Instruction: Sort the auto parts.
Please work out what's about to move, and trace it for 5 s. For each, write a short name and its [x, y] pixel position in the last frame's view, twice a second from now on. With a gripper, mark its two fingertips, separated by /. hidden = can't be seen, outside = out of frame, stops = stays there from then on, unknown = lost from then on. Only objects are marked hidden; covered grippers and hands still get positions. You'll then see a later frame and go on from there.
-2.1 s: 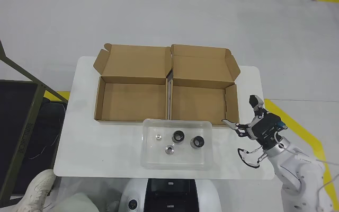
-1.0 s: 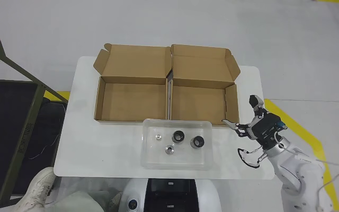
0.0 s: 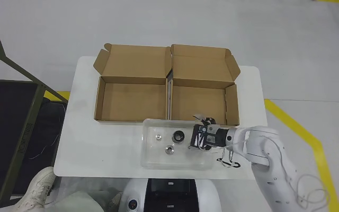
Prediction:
black ribbed cylindrical part: hidden hidden hidden [197, 142] [196, 140] [195, 139] [189, 138] [181, 125] [181, 107] [188, 96] [200, 97]
robot's right gripper: [189, 149]/[196, 114] [192, 156]/[195, 122] [195, 158]/[197, 125] [196, 155]/[198, 128] [196, 152]/[197, 131] [194, 149]/[194, 136] [190, 148]/[190, 134] [180, 135]/[181, 118] [175, 109]/[178, 91] [186, 106]/[191, 86] [202, 109]/[209, 87]

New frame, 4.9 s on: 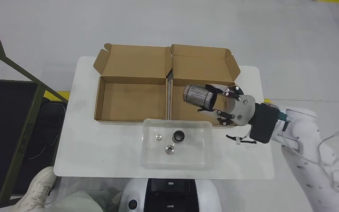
black ribbed cylindrical part: [200, 97] [200, 98] [194, 93] [189, 89] [187, 93] [186, 97] [185, 101] stops
robot's right gripper: [199, 109]/[206, 87] [198, 109]/[206, 87] [191, 96]/[197, 80] [185, 93]/[190, 81] [184, 99]/[188, 88] [182, 101]/[186, 91] [181, 103]/[185, 93] [178, 108]/[187, 85] [172, 109]/[181, 79] [171, 132]/[176, 97] [173, 148]/[175, 113]

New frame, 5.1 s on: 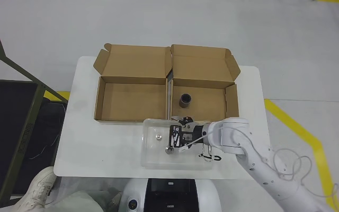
black cylindrical part: hidden hidden hidden [178, 137] [174, 136] [171, 134] [167, 133] [164, 118] [170, 105] [186, 96] [190, 97]
robot's right gripper: [173, 149]/[175, 115] [174, 152]/[175, 121] [175, 152]/[177, 123] [176, 149]/[178, 123] [175, 144]/[176, 129] [173, 142]/[174, 129] [166, 141]/[166, 126] [160, 122]/[162, 104] [165, 115]/[169, 96] [185, 105]/[192, 84] [193, 105]/[201, 84]

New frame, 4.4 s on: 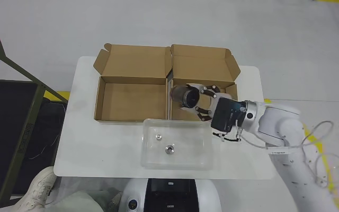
black cylindrical part: [185, 95] [189, 97] [194, 99] [203, 91] [205, 92] [202, 97] [200, 101] stops
robot's right gripper: [180, 106]/[187, 86] [193, 105]/[201, 84] [190, 108]/[196, 89] [198, 96]/[205, 81] [200, 96]/[206, 85] [197, 100]/[202, 91] [196, 104]/[201, 96] [193, 109]/[205, 90] [185, 114]/[195, 86] [175, 140]/[180, 106] [173, 149]/[174, 118]

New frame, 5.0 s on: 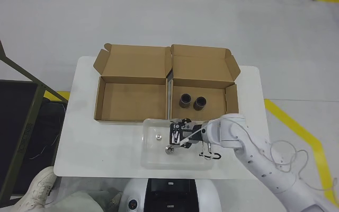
silver metal sleeve: [169, 150] hidden hidden hidden hidden [163, 135] [164, 124] [173, 106] [181, 101] [184, 100] [185, 95]
robot's right gripper: [173, 149]/[174, 118] [174, 153]/[174, 126] [173, 156]/[172, 131] [169, 155]/[168, 139] [166, 151]/[165, 144] [164, 145]/[163, 137] [161, 132]/[161, 123] [170, 111]/[172, 100] [180, 106]/[184, 94] [180, 106]/[185, 94] [182, 102]/[187, 90]

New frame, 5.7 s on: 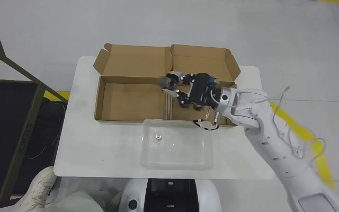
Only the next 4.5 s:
silver metal sleeve: [167, 83] [157, 81] [147, 88] [142, 94] [142, 99] [144, 103] [145, 106] stops
robot's right gripper: [164, 87]/[167, 78] [153, 84]/[156, 77] [143, 90]/[145, 83] [139, 96]/[141, 90] [138, 101]/[141, 96] [140, 104]/[142, 99] [140, 108]/[145, 98] [134, 108]/[142, 90] [128, 103]/[134, 80] [127, 100]/[134, 73]

